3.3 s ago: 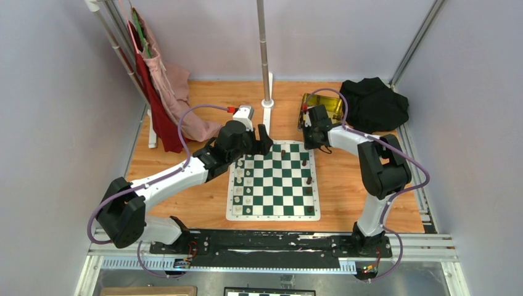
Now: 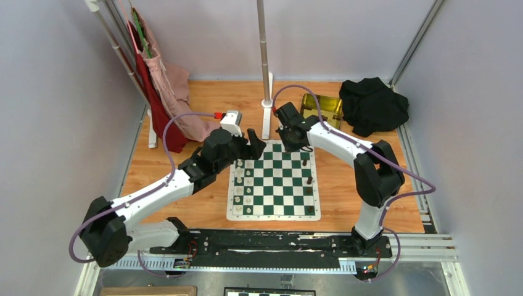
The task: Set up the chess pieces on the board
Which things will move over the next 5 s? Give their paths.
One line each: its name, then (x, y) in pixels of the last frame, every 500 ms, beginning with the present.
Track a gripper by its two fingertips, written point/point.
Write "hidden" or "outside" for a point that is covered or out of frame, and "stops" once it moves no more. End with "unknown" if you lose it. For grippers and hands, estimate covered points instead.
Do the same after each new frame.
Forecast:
left gripper: (266, 145)/(258, 158) (261, 148)/(254, 163) (261, 149)/(255, 163) (262, 149)/(255, 163) (262, 150)/(256, 163) (261, 148)/(255, 162) (257, 147)/(250, 162) (254, 147)/(246, 164) (255, 148)/(247, 164) stops
right gripper: (286, 150)/(294, 150) (284, 156)/(292, 155) (282, 158)/(289, 156) (282, 157)/(289, 156) (283, 155)/(290, 155) (286, 150)/(292, 149) (288, 157)/(293, 155) (289, 172)/(294, 169) (289, 177)/(294, 174) stops

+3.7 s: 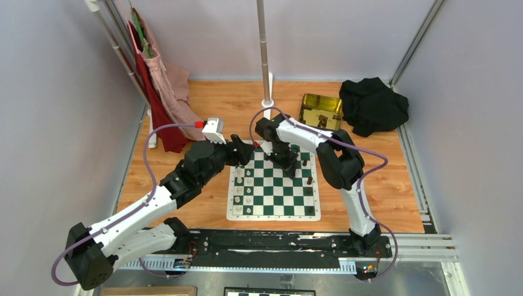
left gripper: (254, 147)/(246, 164) (255, 148)/(247, 164) (256, 150)/(249, 164) (259, 150)/(252, 164) (262, 150)/(254, 164) stops
right gripper: (290, 177)/(295, 174) (288, 176)/(293, 173) (285, 174)/(291, 172) (286, 176)/(292, 173) (286, 177)/(293, 174) (283, 173)/(289, 171) (284, 171)/(290, 169) (284, 171)/(290, 169) (284, 171)/(290, 169) (285, 171)/(292, 169) (288, 164)/(295, 162)

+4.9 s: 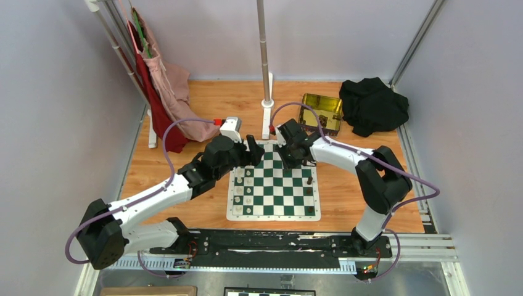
left gripper: (265, 150)/(257, 164) (266, 150)/(259, 163) (267, 150)/(261, 163) (267, 150)/(261, 163) (268, 145)/(262, 159) (278, 135)/(273, 148) (282, 136)/(277, 147) stops
right gripper: (287, 168)/(293, 167) (293, 151)/(298, 149) (293, 146)/(300, 145) (292, 146)/(300, 146) (290, 134)/(298, 133) (304, 110)/(312, 109) (313, 107)/(320, 107) stops

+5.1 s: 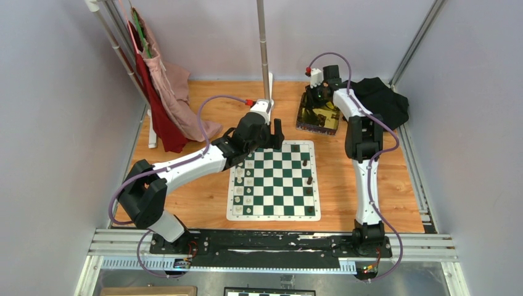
left gripper: (284, 137)/(279, 148) (283, 136)/(279, 148) (279, 134)/(274, 147) (264, 137)/(257, 152) (241, 145)/(234, 163) (235, 148)/(229, 166) (236, 149)/(230, 166) (236, 149)/(230, 166) (237, 149)/(230, 166) (238, 149)/(231, 166) (251, 140)/(245, 157)
right gripper: (311, 108)/(317, 107) (311, 110)/(317, 108) (314, 106)/(320, 105) (306, 119)/(312, 118) (287, 161)/(291, 158) (290, 177)/(294, 173) (288, 178)/(292, 173) (286, 180)/(290, 175) (285, 180)/(290, 175) (283, 179)/(288, 173) (293, 144)/(302, 139)

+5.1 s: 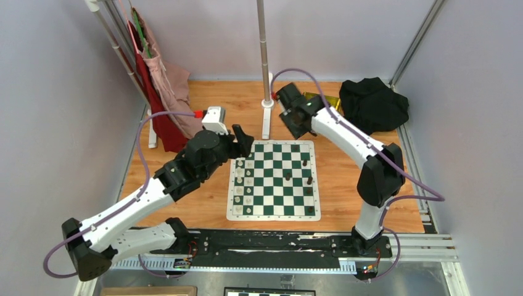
left gripper: (253, 139)/(247, 155) (268, 134)/(262, 150) (271, 134)/(266, 150) (273, 136)/(268, 151) (274, 137)/(268, 152) (274, 138)/(268, 154) (273, 141)/(266, 156) stops
right gripper: (295, 138)/(304, 133) (306, 101)/(314, 101) (308, 103)/(315, 103) (310, 103)/(317, 103) (311, 104)/(317, 104) (312, 105)/(316, 105) (315, 110)/(319, 110) (317, 107)/(321, 107) (320, 100)/(324, 101) (317, 105)/(322, 107) (309, 125)/(314, 127)

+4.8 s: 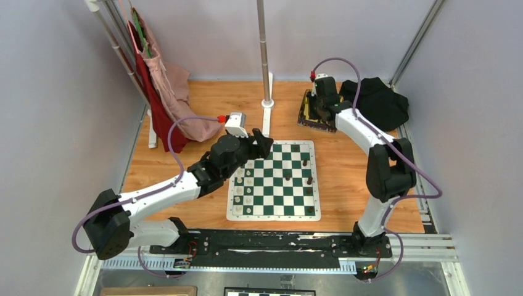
right gripper: (313, 115)/(318, 117) (302, 145)/(306, 145) (302, 154)/(307, 154) (302, 156)/(307, 156) (302, 157)/(307, 156) (302, 157)/(308, 156) (302, 155)/(308, 155) (302, 149)/(309, 148) (302, 142)/(309, 142) (303, 136)/(310, 135) (303, 129)/(311, 129)

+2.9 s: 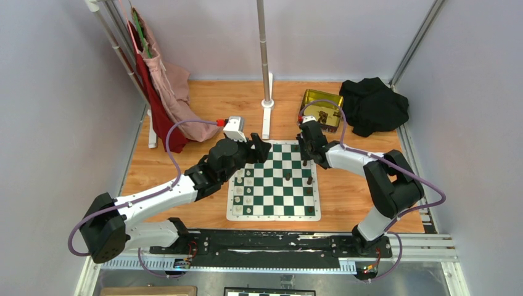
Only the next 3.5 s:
left gripper: (271, 145)/(264, 161) (273, 144)/(266, 160) (275, 143)/(268, 159) (276, 142)/(270, 157) (278, 141)/(272, 156) (279, 140)/(274, 155) stops
right gripper: (302, 157)/(308, 156) (302, 150)/(309, 150) (302, 144)/(309, 143) (303, 137)/(310, 137) (303, 131)/(311, 131) (303, 124)/(311, 124) (304, 118)/(312, 118) (304, 114)/(312, 114)

